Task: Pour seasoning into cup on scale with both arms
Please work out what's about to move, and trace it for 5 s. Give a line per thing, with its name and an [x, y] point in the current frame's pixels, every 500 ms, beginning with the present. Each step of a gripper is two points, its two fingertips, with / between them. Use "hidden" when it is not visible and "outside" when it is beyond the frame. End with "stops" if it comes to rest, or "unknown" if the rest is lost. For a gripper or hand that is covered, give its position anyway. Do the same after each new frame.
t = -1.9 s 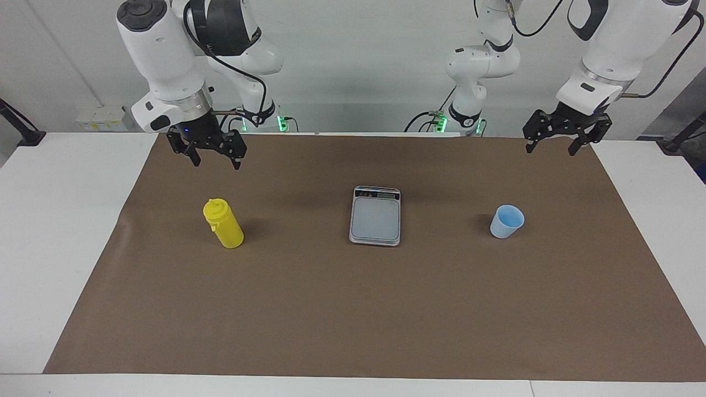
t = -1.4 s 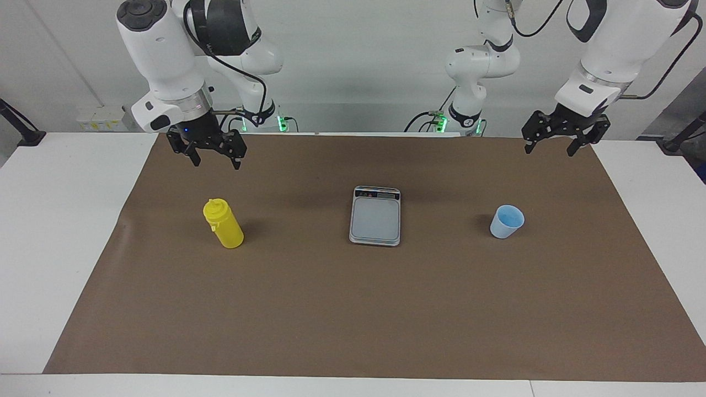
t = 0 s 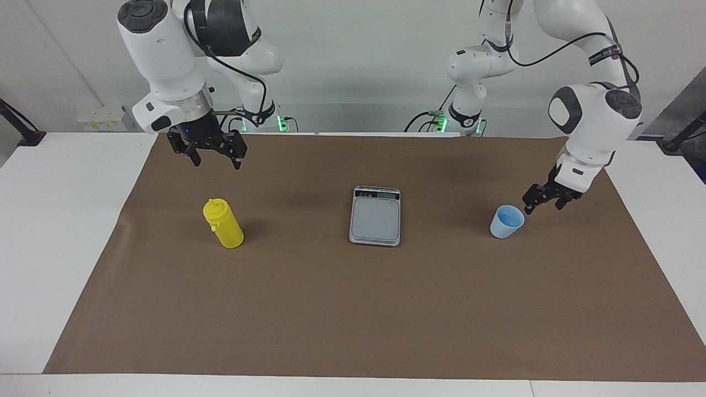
light blue cup: [506, 222] [506, 222] [506, 222] [508, 221] [512, 215] [481, 205] [416, 200] [386, 201] [378, 205] stops
robot's left gripper: [530, 212]/[559, 208] [517, 217]/[543, 211] [505, 222]/[529, 216] [511, 223]/[516, 222] [526, 217]/[527, 217] [494, 206]/[495, 205] [421, 201]/[422, 201] [391, 203]/[392, 203] [386, 208]/[387, 208] [378, 212]/[396, 210] [426, 212]/[457, 207]

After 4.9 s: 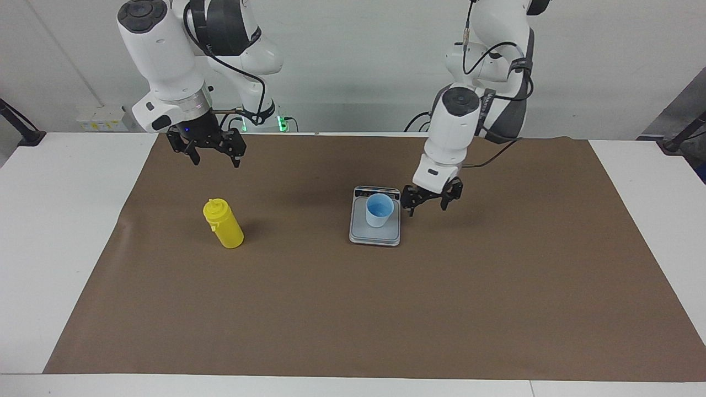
yellow squeeze bottle: [224, 223] [224, 223] [224, 223] [224, 223] [224, 223] [224, 223] [224, 223] [232, 226] [248, 221] [281, 217] [296, 213]
robot's left gripper: [410, 215]/[441, 209] [488, 193]/[523, 192] [534, 165]/[573, 166] [543, 159]/[582, 161] [543, 151]/[582, 154] stops
robot's right gripper: [198, 162]/[235, 165] [181, 167]/[219, 163] [161, 184]/[196, 170] [162, 204]/[188, 180] [177, 224]/[198, 198] [197, 232]/[215, 206] [222, 240]/[236, 213] [233, 243]/[244, 222] [249, 238]/[259, 219] [277, 233]/[283, 216] [291, 227]/[294, 212]

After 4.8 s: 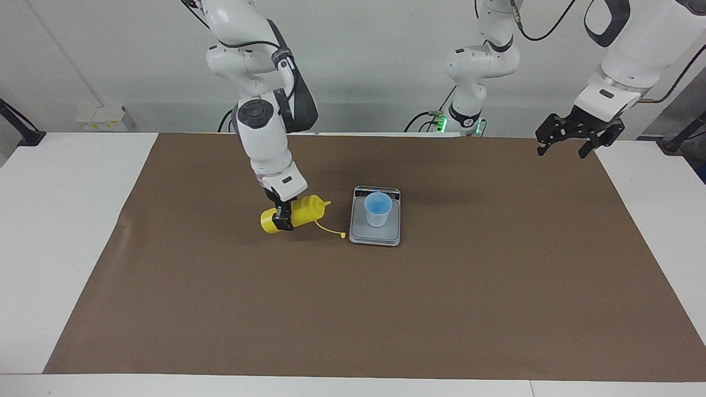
yellow squeeze bottle: [293, 214] [300, 212] [317, 214] [328, 213] [335, 215] [340, 213] [342, 208] [343, 207] [335, 206] [314, 202] [297, 201]
robot's right gripper: [289, 230]/[294, 214] [296, 227]/[297, 212] [312, 229]/[308, 215] [326, 228]/[319, 215] [335, 230]/[325, 218] [342, 226]/[331, 217] [348, 218]/[333, 214] [350, 217]/[335, 214] [340, 217]/[328, 213] [314, 215]/[307, 207] [291, 216]/[293, 205]

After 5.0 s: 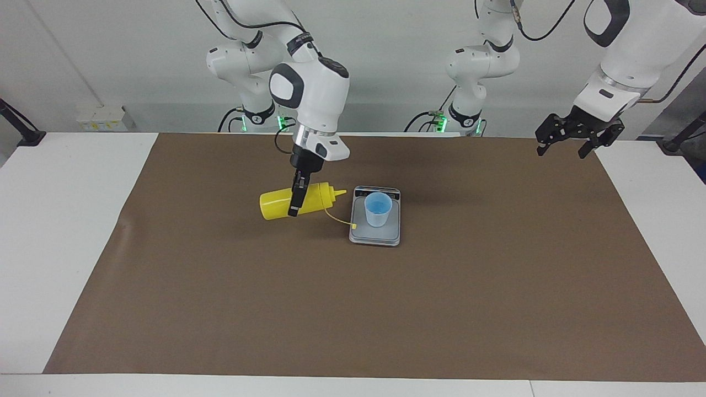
yellow squeeze bottle: [298, 201] [281, 207] [267, 213] [251, 218] [239, 219] [233, 218] stops
robot's right gripper: [292, 215]/[294, 204] [272, 222]/[281, 207] [265, 232]/[276, 215] [251, 236]/[262, 220] [239, 235]/[253, 216] [224, 236]/[242, 210] [206, 231]/[223, 206] [182, 218]/[200, 193] [199, 198]/[225, 174] [203, 174]/[242, 160] [187, 163]/[228, 163]

